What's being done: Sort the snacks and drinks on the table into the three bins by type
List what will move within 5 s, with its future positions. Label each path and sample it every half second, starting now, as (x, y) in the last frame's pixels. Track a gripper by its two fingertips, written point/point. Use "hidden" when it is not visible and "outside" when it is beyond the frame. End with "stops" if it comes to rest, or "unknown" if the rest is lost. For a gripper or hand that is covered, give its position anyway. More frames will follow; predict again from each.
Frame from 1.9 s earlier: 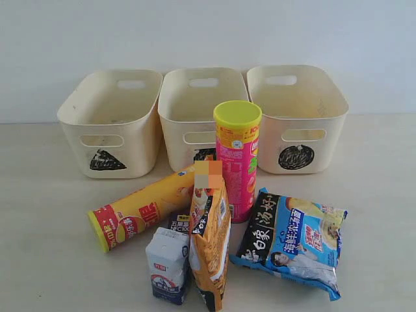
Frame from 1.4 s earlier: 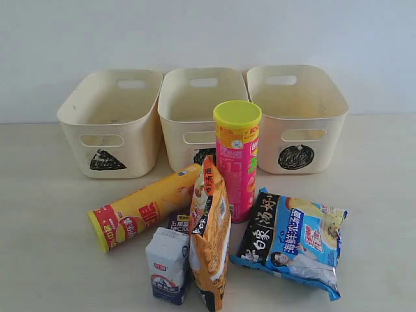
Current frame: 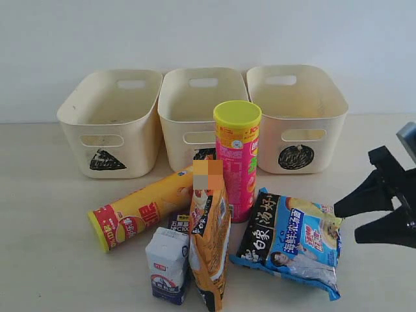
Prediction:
blue noodle packet: (291, 240) (291, 240) (287, 239) (285, 235) (287, 231) (307, 217) (340, 174) (384, 88) (357, 60) (330, 33) (310, 48)
robot's right gripper: (333, 210)/(350, 233) (320, 233)/(348, 268) (293, 227)/(313, 260) (271, 226)/(292, 254) (283, 235)/(293, 245) (298, 219)/(310, 226) (328, 179)/(341, 183) (380, 90)/(397, 93) outside (333, 21)/(347, 22) (300, 56)/(313, 55)

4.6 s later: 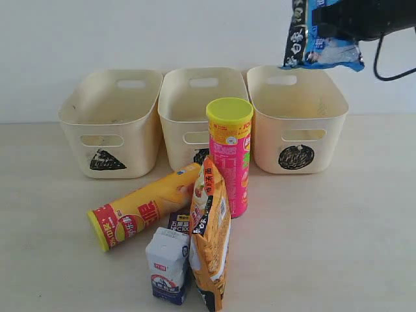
blue noodle packet: (325, 27) (307, 53) (305, 76) (303, 98) (302, 112) stops
robot's right gripper: (316, 31)/(330, 31) (298, 65)/(311, 63) (287, 71)/(320, 69) (313, 60)/(314, 60) (368, 42)/(368, 42) (382, 110)/(382, 110) (305, 270)/(305, 270) (312, 309)/(312, 309) (220, 230)/(258, 211) (209, 224)/(276, 202) (194, 216)/(258, 203)

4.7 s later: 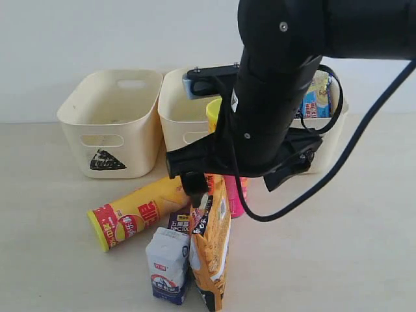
orange noodle packet: (210, 234) (210, 234) (210, 234) (211, 237) (210, 226) (200, 198) (206, 109) (257, 48) (334, 26) (335, 41) (316, 63)
robot's right gripper: (196, 203)/(263, 188) (190, 218)/(253, 207) (180, 232)/(239, 224) (184, 245)/(227, 239) (193, 238)/(222, 235) (180, 207)/(211, 205) (159, 98)/(197, 104) (218, 23)/(255, 30) outside (314, 27)/(338, 32) (288, 57)/(305, 63)

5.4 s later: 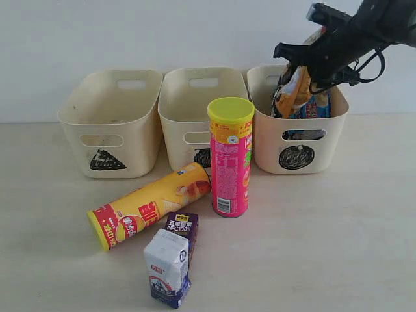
orange noodle packet: (302, 81) (285, 103) (274, 116) stops
robot's right gripper: (281, 82)/(296, 87) (275, 73)/(304, 85) (303, 64)/(303, 64) (321, 64)/(321, 64) outside outside outside outside outside stops

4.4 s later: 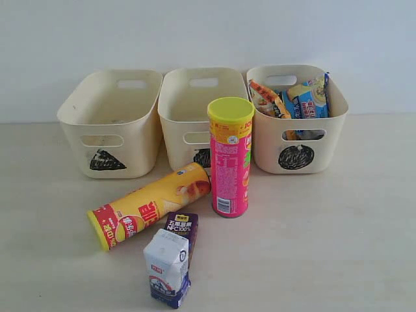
yellow chip can: (150, 206) (150, 206) (150, 206) (150, 206) (150, 206) (150, 206) (150, 206) (146, 201) (123, 157) (85, 74) (83, 48)
robot's left gripper: outside outside outside outside (68, 173)/(93, 182) (100, 162)/(130, 177) (121, 196)/(147, 215) (122, 220)/(142, 235) (94, 170)/(118, 188) (42, 80)/(81, 88) (67, 70)/(100, 72)

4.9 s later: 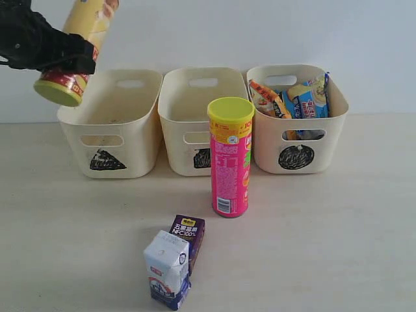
yellow chip can: (80, 42) (94, 72) (108, 102) (122, 132) (122, 132) hidden hidden hidden (122, 132) stops
pink chip can: (231, 157) (231, 157) (231, 157) (231, 157) (231, 157) (231, 157) (231, 157) (230, 156) (230, 155) (221, 122) (207, 67)
robot's left gripper: (59, 68)/(94, 70) (83, 87)/(114, 88) (75, 71)/(114, 72) (94, 80)/(96, 80) (100, 57)/(102, 56) (201, 136)/(227, 137) (209, 161)/(241, 179) (213, 149)/(244, 169) (219, 142)/(248, 160) (222, 135)/(246, 147) (219, 62)/(247, 74)

